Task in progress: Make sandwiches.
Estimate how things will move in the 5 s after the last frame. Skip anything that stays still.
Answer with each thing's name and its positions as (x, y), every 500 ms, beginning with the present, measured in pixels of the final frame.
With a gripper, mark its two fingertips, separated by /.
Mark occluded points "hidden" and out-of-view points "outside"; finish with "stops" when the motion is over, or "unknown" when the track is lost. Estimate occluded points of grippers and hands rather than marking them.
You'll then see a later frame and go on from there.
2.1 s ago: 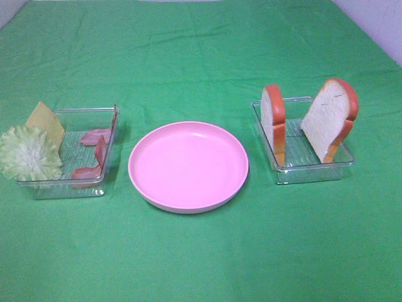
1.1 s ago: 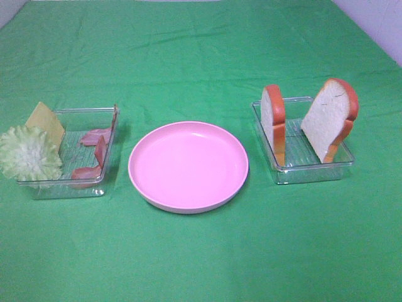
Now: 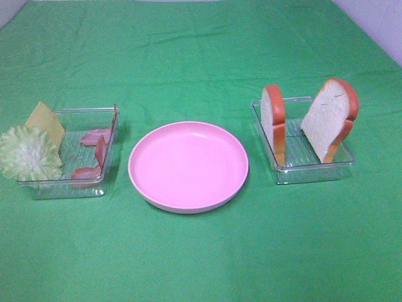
bread slice: (273, 124) (273, 124) (273, 124) (273, 124) (273, 124) (273, 124) (275, 125) (266, 103) (234, 65) (176, 111) (170, 129)
right gripper: outside outside (392, 23)/(401, 16) (348, 42)/(371, 34) (275, 72)/(320, 65) (251, 96)/(300, 87) (262, 108)/(293, 100) (262, 86)/(281, 78) (236, 42)/(258, 34) (184, 89)/(206, 88) (180, 108)/(201, 112)

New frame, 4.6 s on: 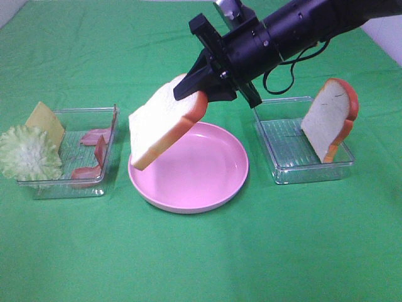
bread slice: (166, 121) (171, 131) (174, 142) (180, 152) (193, 156) (193, 156) (188, 160) (187, 163) (188, 165) stops
right gripper: (177, 99)/(198, 101) (181, 111)/(201, 114) (185, 123)/(204, 128) (185, 132)/(211, 141) (188, 131)/(227, 147) (187, 129)/(226, 145) (185, 141)/(224, 154) (212, 128)/(254, 133) (257, 96)/(305, 92) (301, 64)/(355, 51) (389, 125)/(397, 119)

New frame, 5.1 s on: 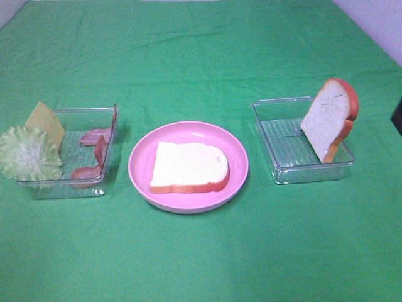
left gripper: outside outside outside outside outside outside (5, 147)/(9, 144) (6, 147)/(10, 143) (7, 146)/(11, 143) (8, 146)/(12, 142) (14, 141)/(18, 136)

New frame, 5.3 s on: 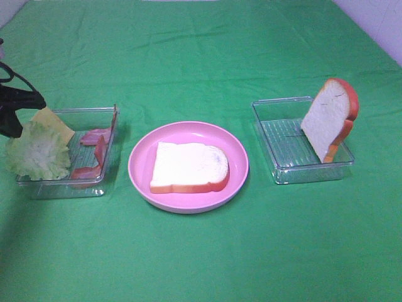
green lettuce leaf: (38, 152) (61, 124) (104, 84) (182, 82) (199, 112) (200, 149) (195, 158) stops
left gripper: (18, 137)/(21, 133) (53, 107)/(56, 101) (94, 68)/(96, 61) (171, 64)/(174, 57) (183, 96)/(185, 90) (178, 136)/(181, 131) (171, 147)/(175, 142) (161, 148)/(183, 142) (138, 134)/(168, 129) (109, 111)/(142, 110) (80, 89)/(116, 91)

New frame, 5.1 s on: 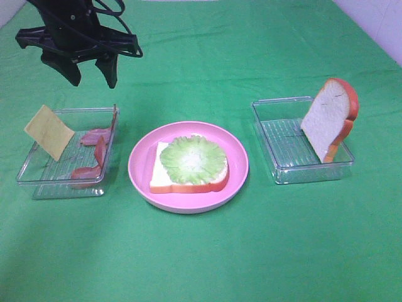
bacon strip: (101, 132) (101, 132) (101, 132) (101, 132) (101, 132) (101, 131) (96, 119) (127, 91) (165, 83) (200, 85) (221, 129)
left gripper: (76, 86)/(112, 88) (89, 105)/(122, 108) (95, 124)/(127, 126) (102, 123)/(117, 124) (106, 122)/(111, 123) (105, 121)/(110, 121) (104, 106)/(109, 106) (123, 78)/(129, 77) (156, 67)/(162, 64) (190, 66)/(196, 60) (209, 116)/(216, 111)

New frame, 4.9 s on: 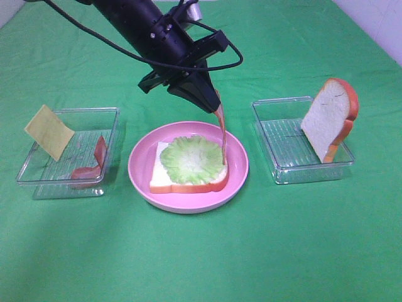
bacon strip: (222, 128) (215, 140) (189, 147) (192, 152) (188, 153) (184, 154) stops
left gripper: (212, 113)/(219, 108) (189, 133)/(196, 130) (164, 135)/(170, 133) (172, 138)/(179, 137) (162, 118)/(185, 117) (152, 97)/(191, 97) (123, 88)/(170, 89) (85, 85)/(137, 86) (60, 103)/(114, 104) (48, 139)/(102, 139) (40, 161)/(94, 160)

